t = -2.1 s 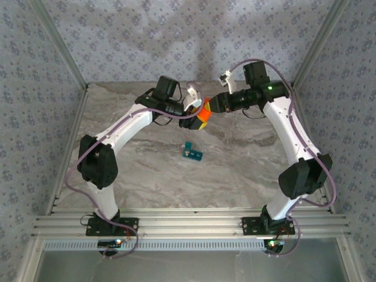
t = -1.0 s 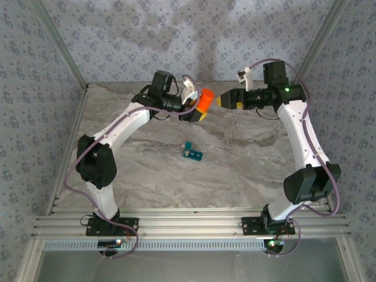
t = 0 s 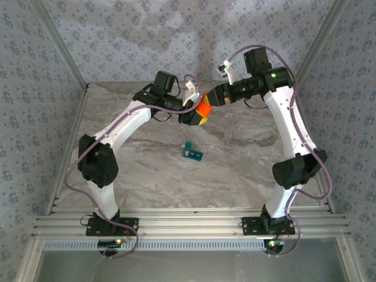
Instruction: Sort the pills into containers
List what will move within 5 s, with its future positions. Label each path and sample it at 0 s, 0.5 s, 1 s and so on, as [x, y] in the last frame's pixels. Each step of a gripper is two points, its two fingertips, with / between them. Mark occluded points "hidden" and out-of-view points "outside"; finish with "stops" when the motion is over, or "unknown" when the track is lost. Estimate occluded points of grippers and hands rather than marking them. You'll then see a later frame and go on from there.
orange pill bottle: [203, 106] [204, 109] [206, 110] [206, 104] [204, 95] [203, 99] [203, 101] [205, 104] [207, 103] [209, 98] [207, 97]
robot's left gripper: [205, 112]/[206, 119] [205, 112]/[207, 120] [205, 113]/[209, 121] [205, 103]/[210, 111] [205, 98]/[208, 106] [206, 105]/[208, 112] [206, 105]/[208, 113] [205, 105]/[207, 113] [206, 108]/[210, 115] [209, 100]/[213, 108] [208, 98]/[210, 107]
robot's right gripper: [205, 101]/[214, 98] [208, 102]/[213, 101] [209, 104]/[215, 105] [216, 92]/[227, 96] [223, 84]/[235, 84] [208, 91]/[219, 88] [205, 94]/[214, 91] [206, 96]/[211, 94] [207, 97]/[213, 98] [214, 92]/[225, 94] [220, 87]/[232, 86]

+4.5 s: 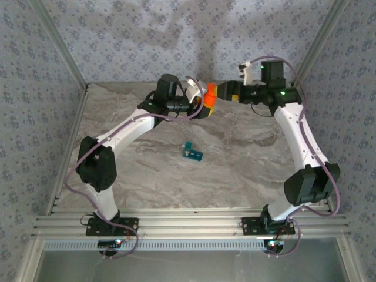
robot's right gripper: [215, 92]/[226, 94] [220, 87]/[232, 86] [210, 92]/[221, 88] [209, 94]/[215, 92] [209, 96]/[215, 96] [209, 94]/[221, 94] [221, 91]/[232, 91] [214, 90]/[225, 87] [210, 92]/[219, 90] [210, 93]/[215, 91] [209, 95]/[215, 96]

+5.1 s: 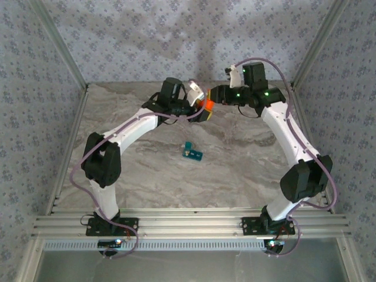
orange pill bottle: [208, 103] [207, 101] [206, 98] [205, 95] [206, 96] [206, 97] [209, 102] [210, 96] stops
robot's left gripper: [207, 106]/[212, 113] [207, 97]/[212, 104] [206, 94]/[209, 101] [207, 100]/[209, 107] [208, 102]/[210, 109] [207, 103]/[209, 109] [209, 106]/[213, 112] [211, 98]/[214, 106] stops
robot's right gripper: [209, 96]/[215, 96] [211, 92]/[221, 94] [218, 85]/[227, 85] [211, 86]/[222, 84] [206, 88]/[215, 86] [206, 91]/[212, 90] [207, 94]/[215, 95] [226, 87]/[236, 89] [220, 82]/[231, 82] [212, 83]/[220, 82] [211, 84]/[217, 83]

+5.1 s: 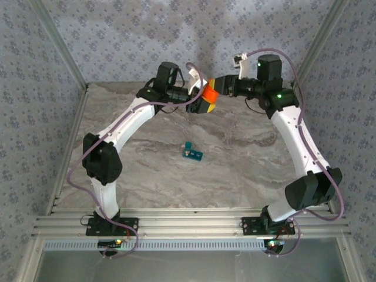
orange pill bottle: [210, 94] [210, 99] [207, 89] [207, 87] [208, 89] [209, 90] [210, 90] [210, 90] [214, 92] [224, 96] [232, 122]
robot's left gripper: [212, 99]/[215, 105] [211, 102]/[215, 108] [210, 93]/[214, 100] [211, 92]/[213, 99] [212, 94]/[214, 100] [213, 95]/[215, 102] [214, 95]/[215, 102] [214, 95]/[215, 102] [212, 94]/[215, 103] [202, 101]/[208, 115] [177, 92]/[192, 106]
robot's right gripper: [211, 84]/[216, 83] [210, 88]/[216, 89] [232, 81]/[241, 85] [225, 80]/[236, 80] [209, 88]/[219, 86] [205, 87]/[215, 84] [204, 87]/[212, 85] [202, 87]/[210, 85] [205, 85]/[212, 84] [221, 90]/[229, 91] [226, 119]/[236, 119]

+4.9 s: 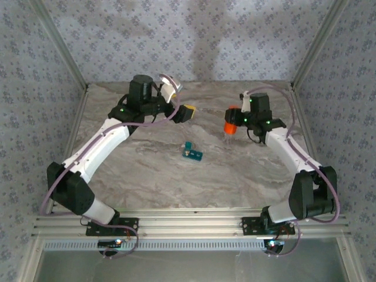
orange pill bottle: [231, 120] [232, 132] [233, 140] [233, 142] [233, 145] stops
robot's left gripper: [181, 93]/[194, 108] [164, 90]/[182, 99] [157, 88]/[177, 96] [157, 89]/[177, 95] [156, 91]/[176, 95] [155, 99]/[175, 102] [159, 112]/[173, 115] [174, 120]/[174, 120] [181, 124]/[181, 124] [187, 129]/[187, 129] [189, 137]/[189, 137]
robot's right gripper: [227, 114]/[236, 114] [227, 127]/[237, 127] [228, 134]/[238, 134] [225, 137]/[240, 137] [227, 113]/[245, 113] [196, 137]/[210, 136] [197, 151]/[211, 150] [196, 152]/[210, 151] [195, 153]/[208, 152] stops

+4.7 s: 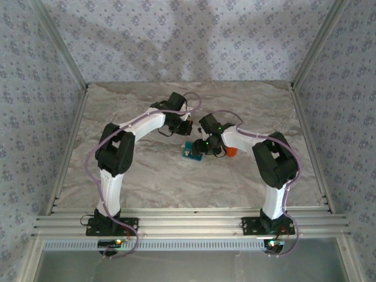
robot's left gripper: [189, 133]/[189, 133] [188, 141]/[188, 141] [189, 144]/[189, 144] [186, 150]/[186, 150] [187, 151]/[187, 151] [186, 153]/[186, 153] [186, 154]/[186, 154] [186, 154]/[186, 154] [186, 154]/[186, 154] [183, 144]/[188, 146] [152, 99]/[173, 102]
robot's right gripper: [195, 153]/[207, 153] [195, 153]/[206, 153] [195, 153]/[206, 153] [195, 153]/[206, 153] [195, 154]/[206, 153] [195, 153]/[205, 153] [195, 153]/[205, 153] [195, 153]/[205, 153] [195, 153]/[205, 153] [197, 152]/[208, 152] [201, 104]/[220, 106]

